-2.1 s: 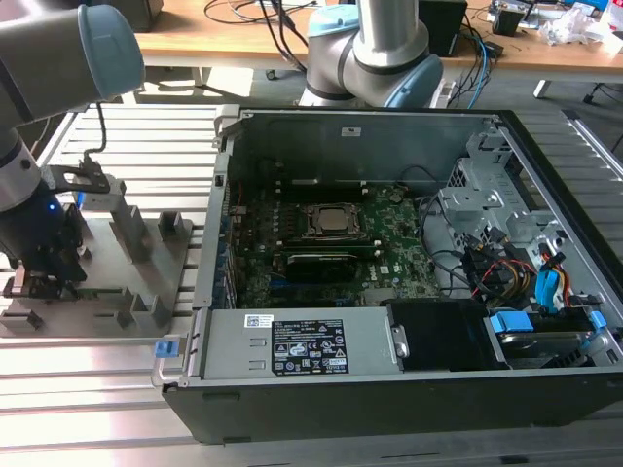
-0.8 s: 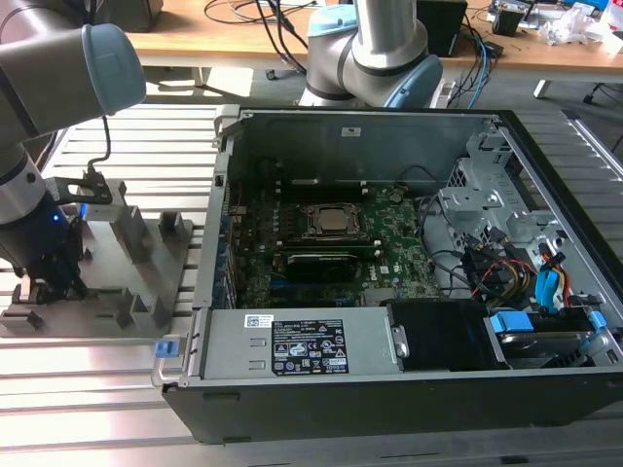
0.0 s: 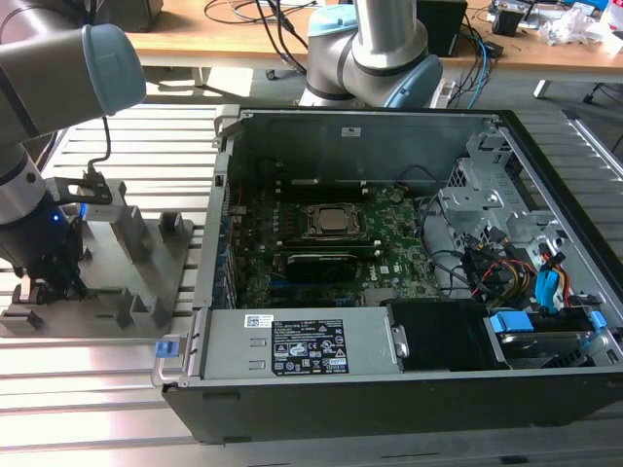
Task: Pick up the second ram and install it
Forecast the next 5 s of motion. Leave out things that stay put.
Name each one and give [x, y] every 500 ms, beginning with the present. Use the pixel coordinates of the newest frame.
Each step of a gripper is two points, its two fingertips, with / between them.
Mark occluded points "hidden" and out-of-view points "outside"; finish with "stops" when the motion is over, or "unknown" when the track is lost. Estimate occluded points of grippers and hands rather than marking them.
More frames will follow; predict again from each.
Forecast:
green RAM stick: [72, 294] [72, 294] [71, 293] [67, 289] [63, 283] [60, 279] [57, 274] [53, 268] [48, 262] [43, 255] [38, 249]
gripper: [80, 306]/[79, 308] [80, 306]/[79, 308] [80, 306]/[79, 308] [76, 300]/[75, 302] [73, 296]/[72, 298] [71, 293]/[70, 296] [67, 288]/[66, 290] [63, 283]/[62, 285] [59, 277]/[58, 280] [54, 270]/[53, 272] [50, 264]/[49, 267]

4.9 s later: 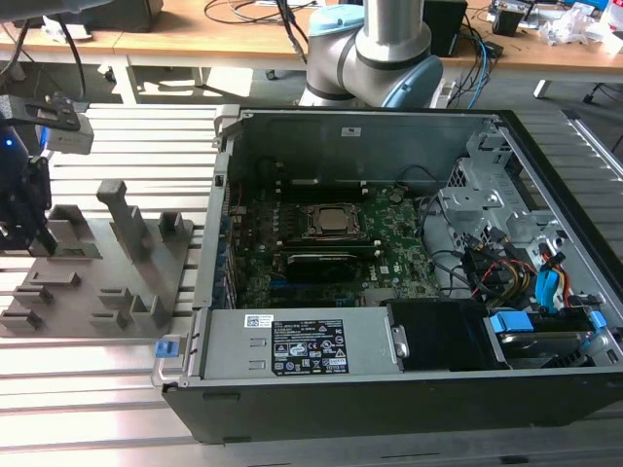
green RAM stick: [39, 250] [35, 244] [29, 235] [22, 225] [18, 219] [12, 211] [6, 204] [1, 195] [0, 182] [0, 179] [9, 178]
gripper: [51, 265]/[50, 268] [47, 261]/[46, 264] [42, 253]/[41, 256] [34, 242]/[33, 245] [29, 235]/[28, 238] [25, 230]/[24, 232] [20, 222]/[18, 225] [15, 215]/[13, 218] [4, 200]/[2, 203] stops

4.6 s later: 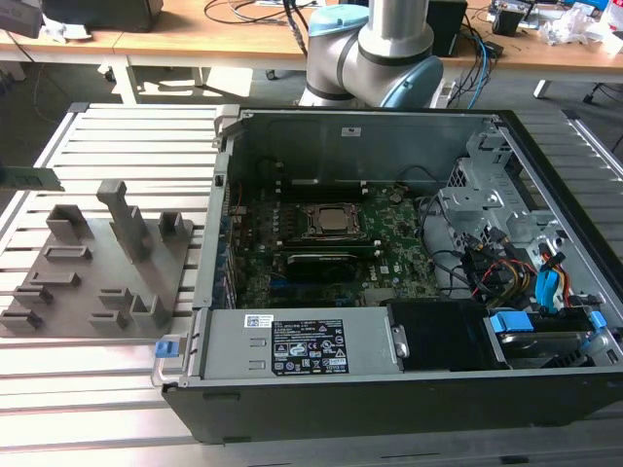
green RAM stick: [0, 178] [11, 178] [39, 178] [62, 177] [82, 177] [105, 177] [131, 177] [157, 177] [186, 177] [218, 176] [252, 175]
gripper: [3, 199]/[1, 202] [13, 199]/[11, 202] [53, 198]/[51, 201] [77, 197]/[76, 200] [95, 197]/[94, 200] [120, 196]/[119, 199] [146, 195]/[145, 198] [171, 195]/[171, 197] [190, 194]/[189, 197] [225, 193]/[225, 196] [261, 192]/[261, 194]

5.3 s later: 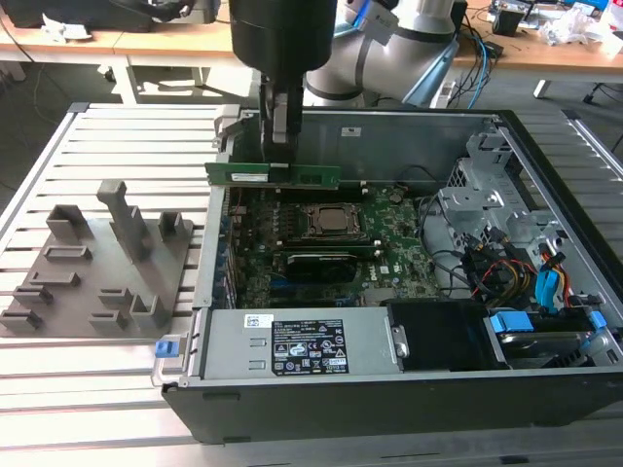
green RAM stick: [273, 175] [304, 175] [339, 174] [350, 174] [352, 165] [353, 160] [356, 164] [357, 170] [358, 177] [359, 184] [359, 186]
gripper: [279, 191]/[279, 194] [306, 190]/[306, 193] [339, 189]/[339, 191] [354, 188]/[354, 190] [352, 182]/[352, 185] [352, 170]/[353, 172] [354, 172]/[354, 175] [358, 182]/[358, 184] [361, 192]/[361, 194] stops

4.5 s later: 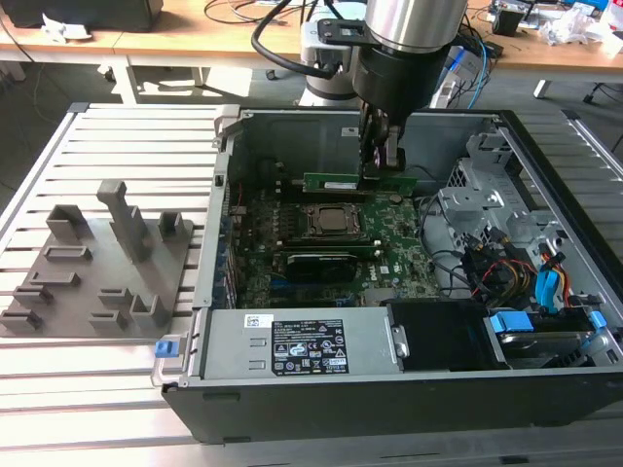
green RAM stick: [359, 184] [359, 186] [358, 188] [357, 191] [355, 198] [353, 205] [350, 212] [349, 211] [347, 209] stops
gripper: [361, 195]/[361, 197] [361, 195]/[361, 197] [361, 195]/[361, 197] [359, 201]/[360, 203] [357, 212]/[358, 214] [356, 218]/[356, 221] [355, 223]/[356, 225] [352, 218]/[352, 221] [351, 214]/[351, 216] stops

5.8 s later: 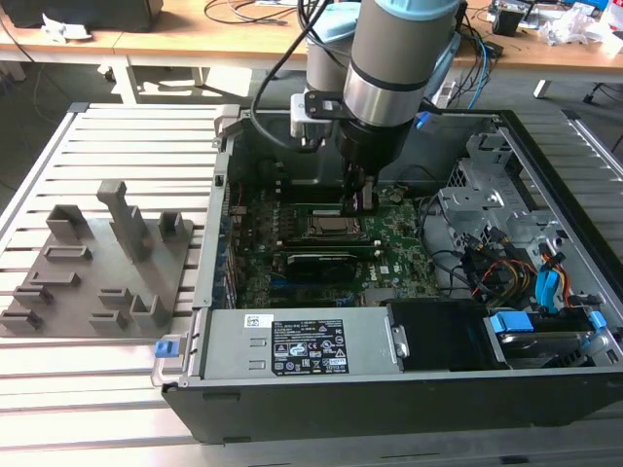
green RAM stick: [342, 211] [340, 214] [335, 222] [331, 232] [330, 233] [329, 235] [328, 237] stops
gripper: [346, 219]/[347, 221] [343, 222]/[343, 225] [340, 231]/[340, 233] [336, 238]/[337, 240] [334, 243]/[335, 245] [334, 245]/[334, 248] stops

